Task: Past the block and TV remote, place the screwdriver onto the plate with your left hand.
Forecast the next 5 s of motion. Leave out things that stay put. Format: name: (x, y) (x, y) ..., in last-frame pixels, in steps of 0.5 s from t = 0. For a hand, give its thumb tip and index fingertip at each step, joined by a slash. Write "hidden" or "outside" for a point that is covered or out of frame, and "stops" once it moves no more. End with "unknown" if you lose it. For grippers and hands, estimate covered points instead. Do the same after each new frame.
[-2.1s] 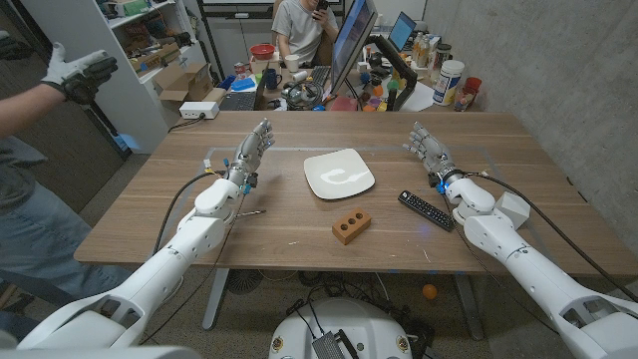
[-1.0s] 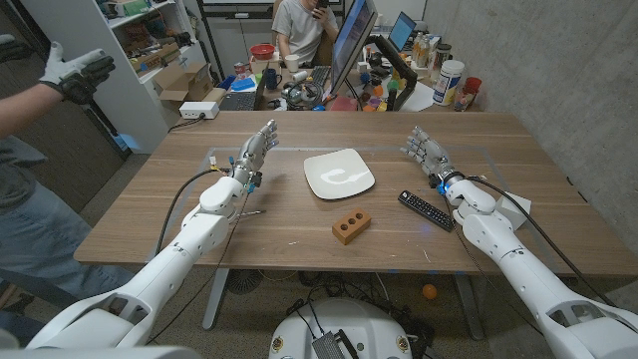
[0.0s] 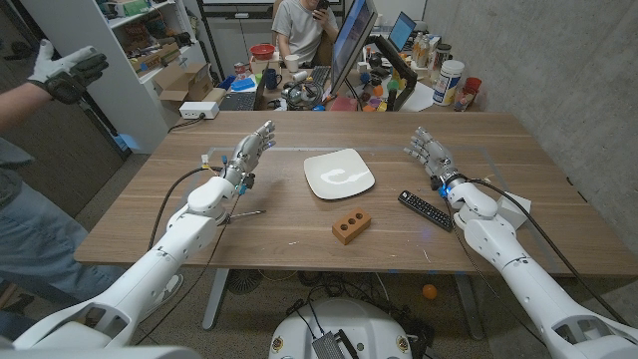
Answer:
left robot hand: (271, 129)/(270, 122) (261, 133)/(261, 125) (250, 139)/(253, 133) (231, 149)/(237, 143) (219, 160)/(225, 152) (207, 174)/(215, 162) (192, 185)/(203, 174) (179, 193)/(190, 186) (177, 200)/(183, 194) (183, 206)/(184, 197) (190, 209)/(190, 198)
right robot hand: (405, 150)/(420, 128) (404, 148)/(419, 126) (405, 150)/(419, 128) (402, 150)/(417, 129) (401, 146)/(416, 125) (400, 141)/(415, 120) (399, 138)/(415, 117) stops
person's right hand in white and black glove: (45, 40)/(94, 48) (43, 37)/(91, 45) (38, 42)/(86, 49) (33, 38)/(80, 45) (30, 32)/(77, 38) (27, 28)/(75, 33) stops

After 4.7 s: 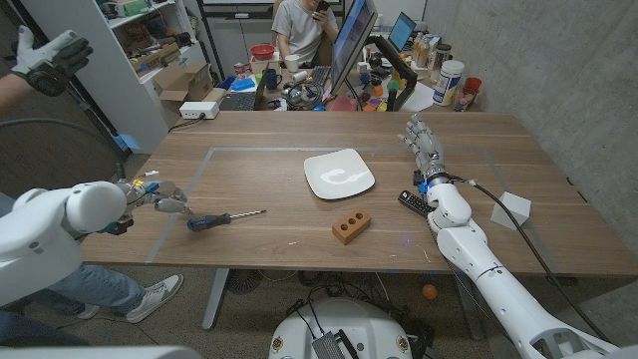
left robot hand: (185, 208)/(186, 197) (193, 210)/(192, 198) (201, 211)/(198, 199) (208, 212)/(204, 199) (210, 219)/(204, 205) (208, 222)/(202, 208) (212, 222)/(205, 210) (212, 224)/(207, 211) (204, 230)/(207, 212) stops
right robot hand: (399, 136)/(415, 114) (399, 135)/(415, 114) (399, 135)/(415, 114) (400, 135)/(416, 114) (400, 135)/(417, 114) (401, 138)/(419, 117) (404, 140)/(423, 120) (408, 139)/(427, 119) (408, 138)/(428, 119) stops
person's right hand in white and black glove: (24, 26)/(73, 32) (26, 26)/(75, 32) (29, 27)/(77, 32) (31, 27)/(80, 32) (34, 29)/(83, 36) (39, 33)/(87, 39) (45, 36)/(93, 42) (46, 35)/(95, 41) (47, 37)/(96, 43) (45, 37)/(95, 43) (40, 34)/(91, 40)

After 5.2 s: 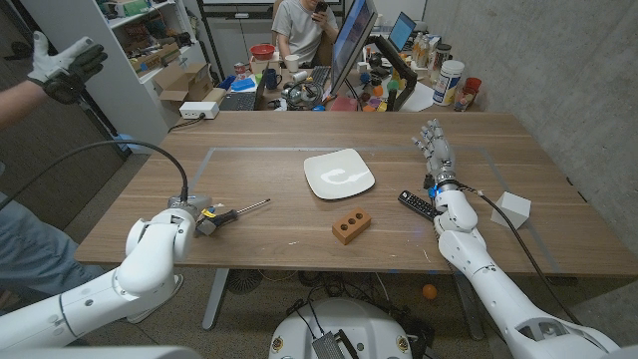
screwdriver with black and blue handle: (230, 215) (230, 216) (231, 213) (234, 203) (235, 191) (235, 179) (240, 168) (250, 162) (264, 157) (284, 152) (300, 152)
left robot hand: (209, 231)/(211, 212) (207, 233)/(208, 216) (208, 231)/(207, 214) (210, 219)/(209, 204) (212, 206)/(211, 192) (213, 192)/(213, 177) (219, 180)/(220, 165) (230, 171)/(232, 156) (246, 165)/(248, 150) (266, 159)/(267, 145) (281, 157)/(285, 143)
right robot hand: (413, 139)/(433, 120) (411, 135)/(430, 117) (410, 134)/(429, 115) (410, 133)/(429, 114) (411, 132)/(430, 113) (411, 130)/(431, 111) (414, 129)/(434, 109) (418, 129)/(438, 109) (421, 130)/(441, 110) stops
person's right hand in white and black glove: (38, 32)/(89, 39) (32, 28)/(84, 34) (29, 26)/(81, 32) (28, 25)/(80, 31) (28, 24)/(80, 30) (29, 22)/(82, 28) (30, 22)/(84, 28) (31, 24)/(85, 30) (31, 25)/(85, 31) (34, 25)/(87, 32) (36, 26)/(89, 33)

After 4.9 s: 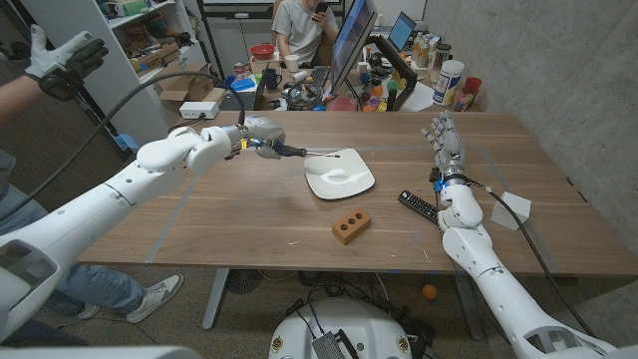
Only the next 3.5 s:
screwdriver with black and blue handle: (298, 152) (310, 156) (322, 161) (327, 165) (330, 169) (332, 173) stops
left robot hand: (279, 157)/(282, 143) (290, 158)/(295, 144) (302, 161)/(308, 148) (307, 165)/(314, 152) (310, 168)/(317, 156) stops
person's right hand in white and black glove: (36, 26)/(89, 33) (38, 28)/(91, 35) (42, 30)/(93, 38) (45, 32)/(96, 40) (47, 34)/(98, 42) (49, 36)/(99, 43) (45, 33)/(96, 41) (39, 30)/(91, 38)
person's left hand in white and black glove: outside (20, 65)/(23, 55) (26, 70)/(30, 60) (31, 73)/(35, 63) (35, 76)/(39, 65) (39, 78)/(42, 66) (34, 77)/(39, 66) (22, 79)/(33, 65)

